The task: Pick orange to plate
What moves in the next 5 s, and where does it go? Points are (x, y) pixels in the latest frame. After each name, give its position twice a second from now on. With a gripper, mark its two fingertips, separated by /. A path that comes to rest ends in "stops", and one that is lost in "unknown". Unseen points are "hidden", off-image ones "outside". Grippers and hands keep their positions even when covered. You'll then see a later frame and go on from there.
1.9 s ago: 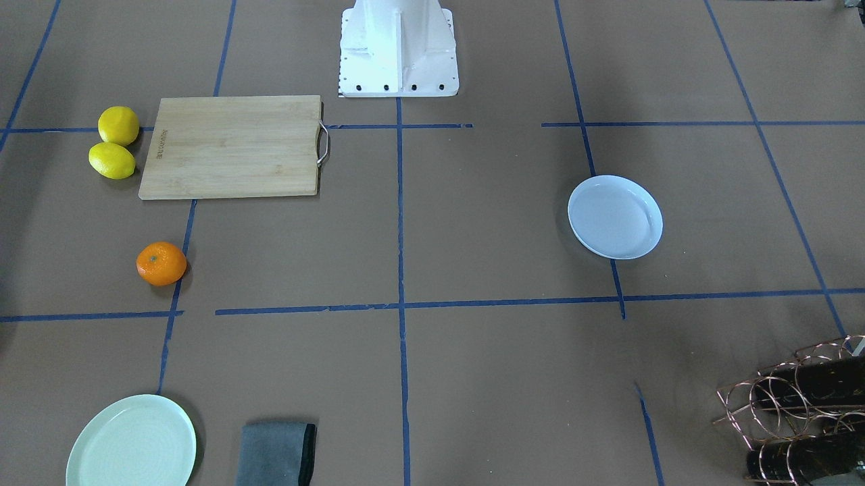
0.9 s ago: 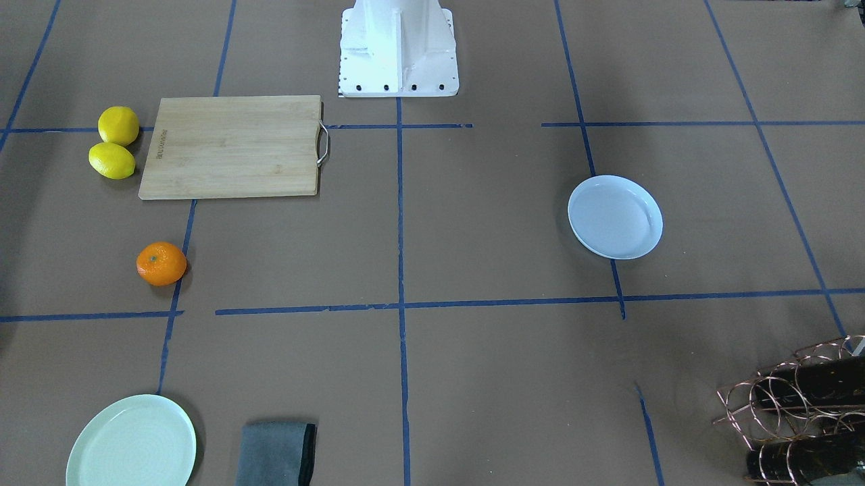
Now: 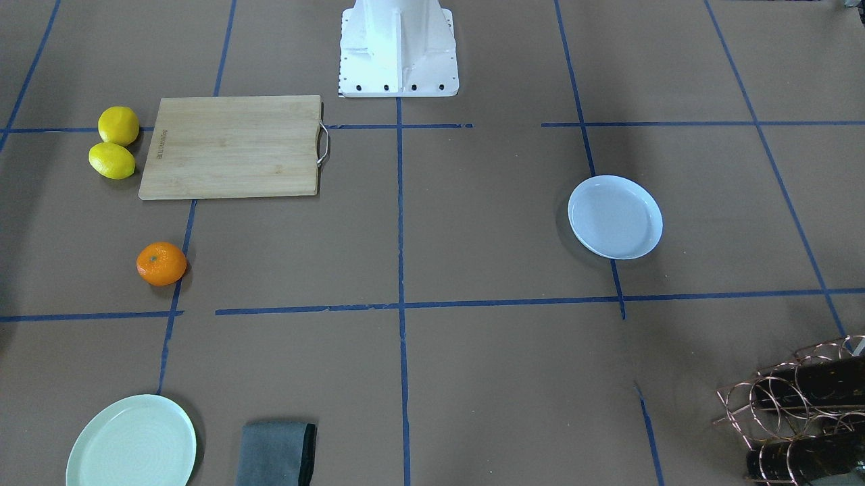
pale blue plate: (615, 217) (615, 217) (615, 217) (612, 218) (608, 218) (595, 220) (500, 235) (428, 242) (396, 234) stops
robot's left gripper: outside (813, 196)/(764, 172) (726, 207)/(686, 195) (681, 213)/(651, 209) (666, 222)/(650, 221) (644, 218)/(644, 218) (566, 245)/(565, 245) (468, 249)/(467, 249) (444, 242)/(443, 241) (452, 242)/(435, 237) (491, 242)/(445, 228)

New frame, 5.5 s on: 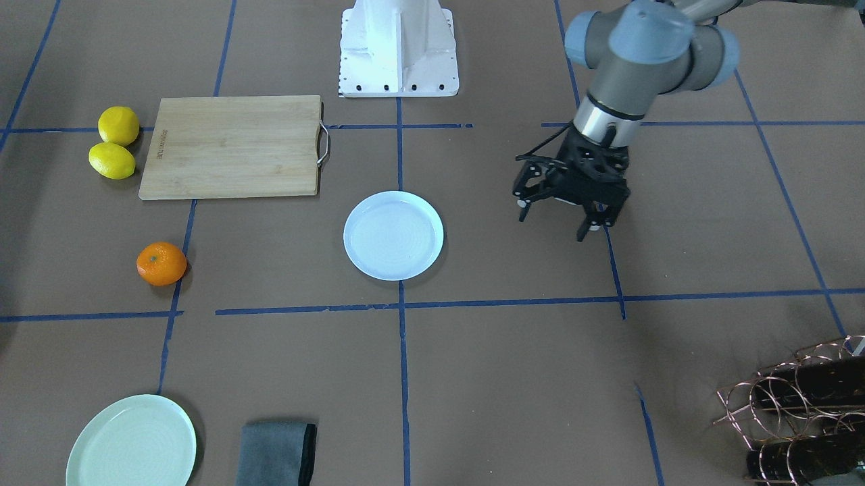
orange: (161, 263) (161, 263) (161, 263) (161, 263) (161, 263) (165, 263) (169, 262) (180, 261) (265, 250) (350, 238) (394, 232)
robot's left gripper: (598, 240)/(544, 220) (817, 231)/(753, 212) outside outside outside outside outside stops
robot's right gripper: outside outside (44, 196)/outside (145, 221)/(86, 234) (188, 246)/(133, 256) (187, 263)/(132, 272) (186, 265)/(134, 273) (202, 264)/(159, 272) (309, 251)/(266, 254) (399, 244)/(359, 242) (416, 237)/(378, 234)

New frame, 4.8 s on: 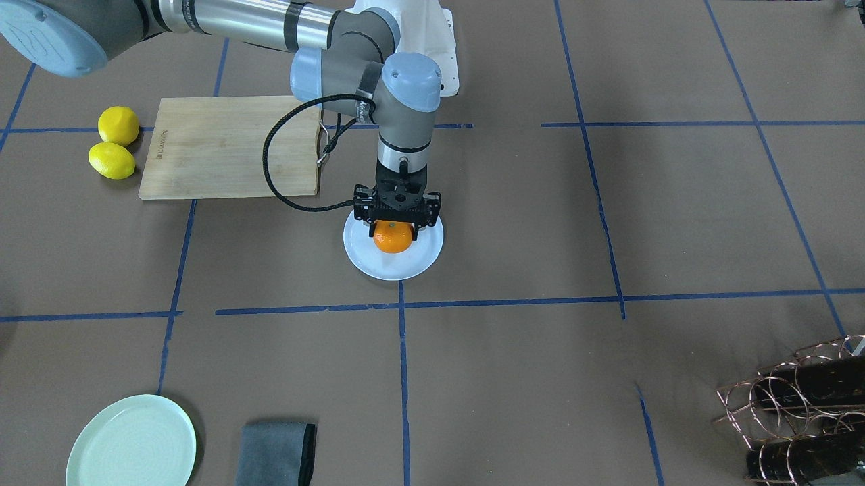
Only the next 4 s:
robot's right gripper: (414, 240)/(376, 236) (418, 236)/(377, 232) (411, 237)/(360, 234) (284, 238)/(221, 245) (46, 228)/outside outside outside stops

